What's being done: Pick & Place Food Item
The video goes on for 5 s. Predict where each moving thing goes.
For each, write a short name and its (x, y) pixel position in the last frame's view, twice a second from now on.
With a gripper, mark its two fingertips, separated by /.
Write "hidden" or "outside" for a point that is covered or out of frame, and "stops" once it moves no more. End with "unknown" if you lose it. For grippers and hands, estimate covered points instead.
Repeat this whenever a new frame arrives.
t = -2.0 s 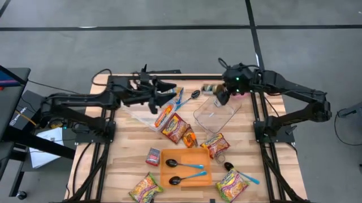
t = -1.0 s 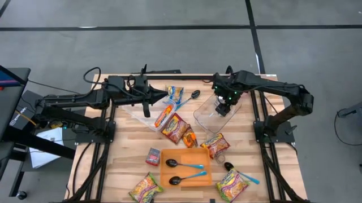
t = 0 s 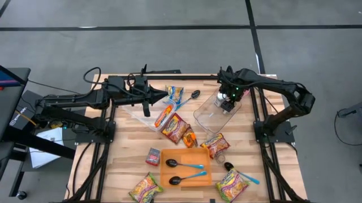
robot's right gripper: (228, 108)/(233, 102) (228, 106)/(233, 99) (228, 105)/(234, 97) (229, 107)/(235, 100) (229, 113)/(236, 107) (231, 122)/(237, 116) (234, 156)/(239, 147) (230, 171)/(233, 158) (222, 163)/(222, 150) (222, 166)/(220, 153) (219, 166)/(218, 154)

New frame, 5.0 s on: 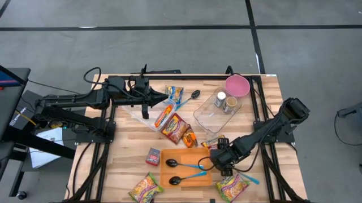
clear plastic cap: hidden hidden hidden hidden (226, 142) (224, 123) (224, 101) hidden hidden (221, 94) (221, 95)
robot's right gripper: (219, 166)/(218, 154) (221, 167)/(221, 155) (222, 164)/(222, 157) (224, 165)/(224, 159) (230, 157)/(230, 150) (222, 124)/(224, 117) (225, 101)/(228, 96) (223, 95)/(226, 90) (221, 94)/(224, 88) (222, 94)/(224, 89) (223, 96)/(225, 90)

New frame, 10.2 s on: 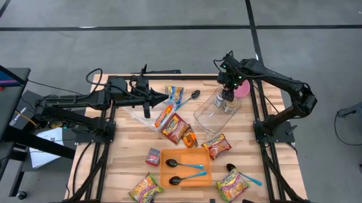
robot's right gripper: (222, 95)/(224, 88) (225, 89)/(228, 82) (230, 92)/(231, 85) (236, 106)/(237, 99) (241, 130)/(243, 125) (255, 162)/(258, 155) (251, 179)/(253, 170) (245, 179)/(248, 170) (241, 174)/(243, 169) (236, 171)/(238, 167) (239, 169)/(239, 169)

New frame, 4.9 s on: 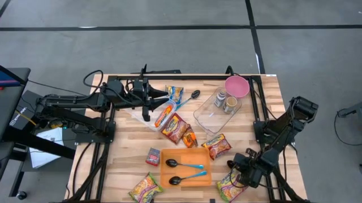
blue-handled spoon: (243, 172) (243, 170) (242, 166) (216, 157) (194, 156) (188, 166) (187, 167) (186, 167) (187, 166) stops
robot's left gripper: (169, 93)/(169, 99) (169, 93)/(169, 99) (169, 93)/(169, 99) (169, 95)/(169, 100) (169, 96)/(169, 102) (168, 98)/(169, 103) (169, 98)/(169, 103) (169, 98)/(169, 103) (168, 98)/(169, 103) (161, 101)/(161, 107) (147, 144)/(145, 152)
robot's right gripper: (238, 169)/(239, 169) (242, 168)/(242, 168) (236, 165)/(236, 165) (209, 154)/(209, 154) (183, 157)/(183, 157) (181, 169)/(181, 169) (180, 167)/(180, 167) (181, 170)/(180, 168) (181, 165)/(180, 163) (187, 140)/(186, 136) (196, 123)/(195, 119)

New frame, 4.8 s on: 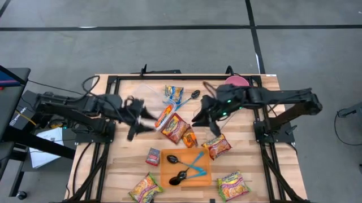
green ramen packet: (145, 189) (145, 189) (145, 189) (145, 189) (145, 189) (147, 186) (140, 173) (139, 170) (139, 170) (140, 167) (140, 166)
robot's left gripper: (158, 121)/(156, 130) (141, 165)/(139, 172) (133, 190)/(134, 196) outside outside (137, 198)/(141, 199) (130, 162)/(133, 163) (126, 163)/(129, 164) (124, 173)/(128, 174) (129, 173)/(133, 174) (130, 168)/(134, 169)
robot's right gripper: (192, 125)/(192, 122) (199, 123)/(198, 120) (202, 127)/(201, 124) (202, 128)/(201, 124) (202, 128)/(201, 124) (202, 127)/(201, 123) (201, 125)/(200, 122) (201, 125)/(200, 121) (201, 122)/(200, 119) stops

